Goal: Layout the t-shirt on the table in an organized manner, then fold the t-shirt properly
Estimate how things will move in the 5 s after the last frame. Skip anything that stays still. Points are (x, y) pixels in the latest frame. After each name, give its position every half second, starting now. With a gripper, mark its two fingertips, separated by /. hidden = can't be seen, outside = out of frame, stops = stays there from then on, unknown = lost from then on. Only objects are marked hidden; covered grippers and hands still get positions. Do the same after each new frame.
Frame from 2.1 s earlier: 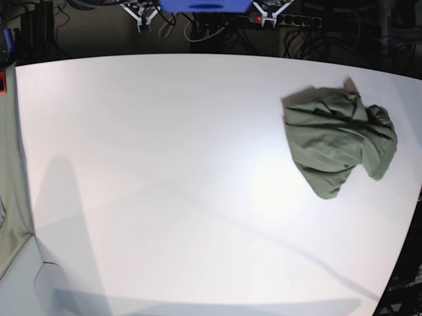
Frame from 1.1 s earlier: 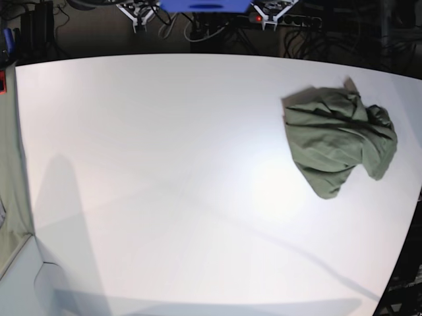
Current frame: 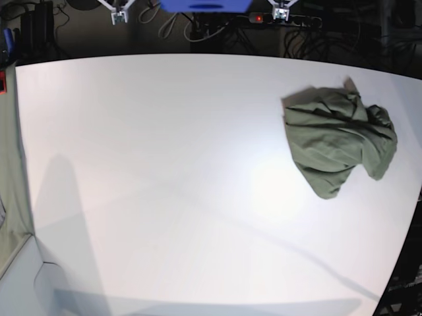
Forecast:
robot's left gripper: (272, 1)/(272, 1) (277, 29)/(277, 29) (297, 68)/(297, 67) (386, 105)/(362, 113) (418, 106)/(404, 121) (406, 132)/(391, 145) (393, 142)/(391, 143) (396, 155)/(396, 155) (401, 138)/(397, 142) (388, 137)/(376, 149) (386, 138)/(378, 146)
robot's right gripper: (129, 7)/(128, 8) (122, 45)/(121, 45) (127, 71)/(124, 72) (133, 94)/(116, 97) (131, 97)/(114, 99) (131, 98)/(114, 100) (131, 98)/(114, 101) (131, 98)/(114, 101) (131, 99)/(115, 101) (132, 97)/(115, 99) (132, 92)/(116, 94)

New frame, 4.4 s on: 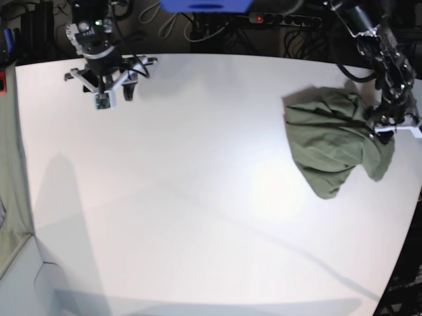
green t-shirt: (338, 138) (332, 140) (332, 140) (332, 140) (333, 140) (344, 144) (341, 179) (267, 167) (260, 171) stops
robot's left gripper: (395, 130)/(382, 145) (385, 137)/(377, 145) (391, 144)/(382, 152) (383, 139)/(375, 147) (387, 154)/(387, 155) (403, 189)/(402, 190) (357, 260)/(355, 260) (202, 252)/(180, 242) (261, 232)/(218, 218) (265, 191)/(225, 176) (250, 176)/(212, 163)
robot's right gripper: (131, 99)/(115, 101) (132, 92)/(116, 94) (132, 92)/(116, 94) (132, 92)/(116, 94) (132, 92)/(116, 94) (132, 92)/(117, 94) (131, 92)/(115, 94) (131, 83)/(115, 85) (130, 78)/(115, 80) stops

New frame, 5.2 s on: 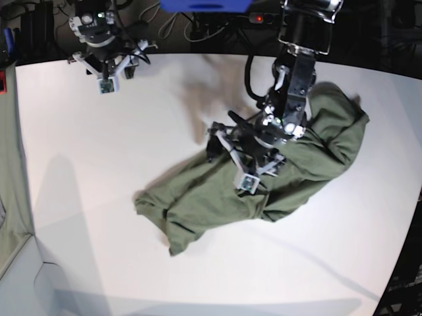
green t-shirt: (260, 171) (257, 173) (254, 183) (251, 193) (251, 193) (251, 193) (251, 193) (251, 193) (247, 192) (229, 184) (198, 168)
robot's left gripper: (238, 173)/(209, 161) (241, 205)/(240, 205) (266, 311)/(265, 311) (283, 289)/(266, 289) (355, 198)/(332, 201) (399, 117)/(369, 122) (403, 76)/(374, 83) (402, 72)/(373, 79) (400, 74)/(372, 80) (393, 87)/(366, 96) (372, 101)/(345, 110)
robot's right gripper: (132, 77)/(116, 79) (132, 77)/(116, 79) (131, 73)/(116, 76) (132, 72)/(116, 74) (161, 130)/(143, 135) (238, 148)/(217, 159) (265, 151)/(247, 164) (264, 149)/(248, 161) (247, 166)/(245, 167) (143, 139)/(141, 139) (93, 106)/(92, 106)

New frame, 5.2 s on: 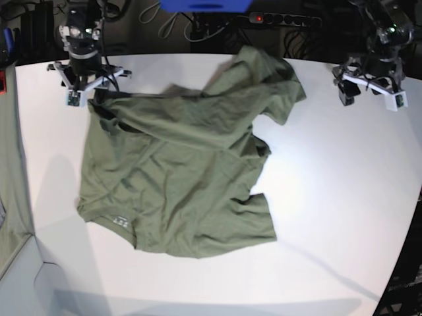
green t-shirt: (185, 162) (185, 162) (185, 162) (185, 162) (185, 162) (185, 162) (185, 162) (185, 162) (190, 162) (212, 173) (231, 191)
robot's left gripper: (373, 96)/(346, 104) (374, 69)/(346, 72) (382, 67)/(354, 69) (382, 67)/(353, 69) (375, 66)/(347, 69) (319, 84)/(291, 85) (304, 93)/(275, 93) (290, 95)/(282, 95) (289, 122)/(288, 122) (330, 199)/(329, 199) (333, 278)/(332, 278)
robot's right gripper: (101, 104)/(86, 102) (139, 113)/(114, 110) (226, 91)/(200, 95) (241, 86)/(217, 92) (251, 88)/(227, 95) (233, 91)/(209, 100) (220, 98)/(196, 107) (211, 102)/(187, 110) (211, 103)/(187, 111) (182, 111)/(157, 116) (167, 109)/(143, 114)

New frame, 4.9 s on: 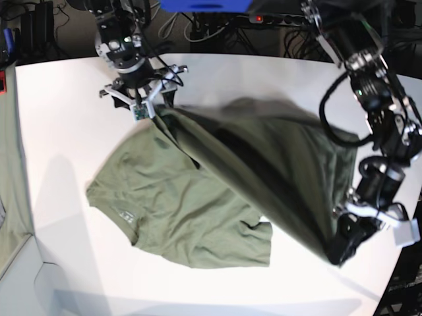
green t-shirt: (229, 187) (216, 196) (225, 181) (228, 175) (228, 174) (228, 174) (228, 174) (228, 174) (229, 174) (223, 169) (219, 167)
robot's left gripper: (337, 262)/(336, 263) (318, 238)/(317, 238) (389, 140)/(389, 140) (374, 70)/(368, 77) (396, 84)/(388, 93) (365, 119)/(351, 131) (360, 93)/(348, 106) (352, 97)/(340, 109) (349, 98)/(337, 110) (348, 90)/(337, 102) (338, 89)/(326, 99)
robot's right gripper: (172, 109)/(148, 115) (150, 111)/(126, 114) (149, 115)/(125, 118) (155, 119)/(132, 121) (154, 121)/(131, 124) (162, 141)/(137, 145) (202, 132)/(170, 139) (208, 124)/(177, 131) (191, 126)/(190, 126) (113, 155)/(112, 155) (91, 138)/(90, 138)

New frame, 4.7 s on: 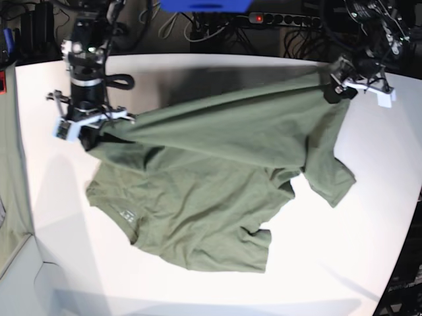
green t-shirt: (220, 169) (218, 165) (218, 163) (218, 163) (218, 163) (218, 163) (218, 163) (218, 164) (218, 165) (231, 181) (246, 198)
robot's left gripper: (341, 89)/(328, 99) (336, 88)/(327, 95) (331, 85)/(331, 85) (350, 111)/(350, 111) (358, 78)/(342, 86) (339, 90)/(321, 95) (336, 85)/(319, 91) (332, 97)/(332, 97) (337, 108)/(336, 108) (340, 150)/(339, 150) (380, 226)/(380, 226)
robot's right gripper: (88, 149)/(87, 149) (92, 136)/(92, 136) (93, 135)/(93, 134) (94, 135)/(93, 134) (93, 135)/(93, 135) (93, 135)/(93, 135) (93, 136)/(93, 136) (94, 137)/(93, 136) (94, 137)/(93, 136) (89, 159)/(88, 158) (79, 225)/(78, 224)

